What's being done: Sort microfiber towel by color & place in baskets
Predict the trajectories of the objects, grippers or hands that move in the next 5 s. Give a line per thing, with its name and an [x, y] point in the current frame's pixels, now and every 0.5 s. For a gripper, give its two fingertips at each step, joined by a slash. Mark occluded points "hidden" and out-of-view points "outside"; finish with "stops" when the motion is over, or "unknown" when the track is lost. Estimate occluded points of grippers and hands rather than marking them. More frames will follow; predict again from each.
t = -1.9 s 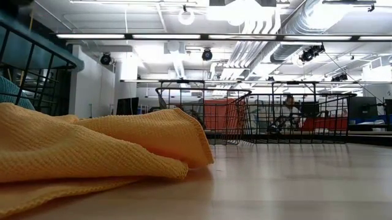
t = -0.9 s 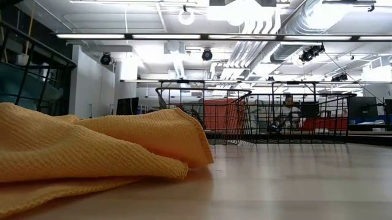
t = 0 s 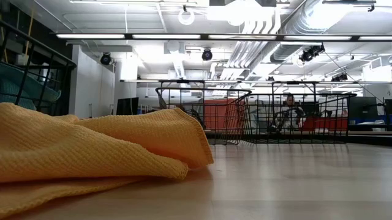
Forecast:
robot's left gripper: outside [127, 48]/[129, 40] [119, 109]/[118, 109] [124, 124]/[122, 129] [138, 122]/[138, 129] [137, 130]/[138, 134] [147, 105]/[147, 105] [137, 116]/[139, 117] [139, 124]/[143, 132] [132, 131]/[135, 139] [133, 130]/[136, 137]

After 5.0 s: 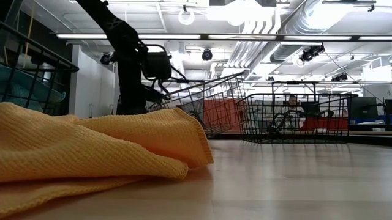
yellow towel: hidden hidden [137, 107] [162, 64] [182, 34] [184, 56] [186, 78] [189, 99] [195, 115] [198, 120] [200, 121]
robot's left gripper: [133, 130]/[136, 137] [130, 131]/[130, 132] [138, 87]/[138, 87] [147, 11]/[147, 11] outside outside outside [185, 44]/[185, 44] [196, 77]/[196, 76] [192, 47]/[197, 40] [160, 41]/[139, 27]

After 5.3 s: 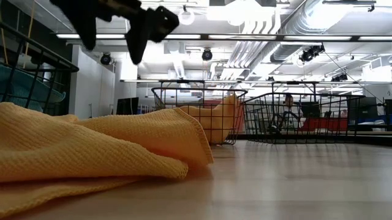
yellow towel: [92, 153] [92, 153] [92, 153] [92, 153] [145, 120] [210, 61] [207, 80] [204, 105] [199, 111] stops
robot's left gripper: [136, 64]/[97, 51] [108, 77]/[62, 44] [122, 113]/[86, 98] [117, 154]/[83, 153] [156, 103]/[155, 103] outside [211, 47]/[211, 47] [197, 97]/[197, 97] [181, 77]/[185, 74] [134, 65]/[142, 61] [91, 116]/[99, 116]

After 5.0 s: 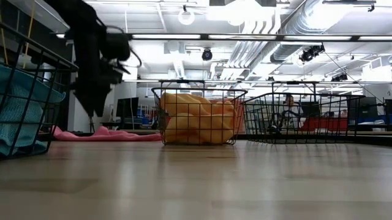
robot's left gripper: [91, 116]/[99, 116] [95, 133]/[99, 136] [92, 131]/[96, 136] [87, 134]/[87, 134] [96, 111]/[96, 111] [92, 122]/[92, 122] [101, 136]/[101, 136] [97, 149]/[97, 149] [101, 104]/[101, 104] [109, 91]/[106, 90] [101, 137]/[95, 138]

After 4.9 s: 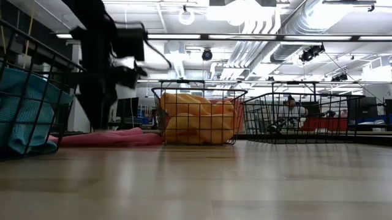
pink towel: [107, 139] [94, 137] [145, 59] [238, 31] [277, 71] [277, 101] [282, 121] [295, 133] stops
robot's left gripper: [103, 129]/[97, 129] [82, 138]/[81, 138] [139, 43]/[139, 43] [230, 12]/[230, 12] [270, 49]/[271, 48] [268, 61]/[274, 54] [243, 72]/[251, 67] [207, 35]/[211, 30] outside outside outside

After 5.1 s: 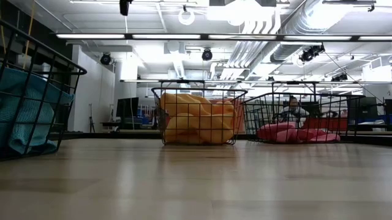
pink towel: hidden hidden hidden [219, 32] [287, 32] [285, 85] [285, 105] [291, 115] [297, 124] stops
robot's left gripper: outside outside outside outside outside outside outside outside outside [127, 36]/[126, 32] [121, 26]/[121, 26]
robot's right gripper: outside outside outside outside outside [287, 35]/[287, 35] [300, 77]/[300, 77] [287, 74]/[302, 78] [276, 52]/[288, 67] [267, 34]/[268, 35] [286, 4]/[286, 4]

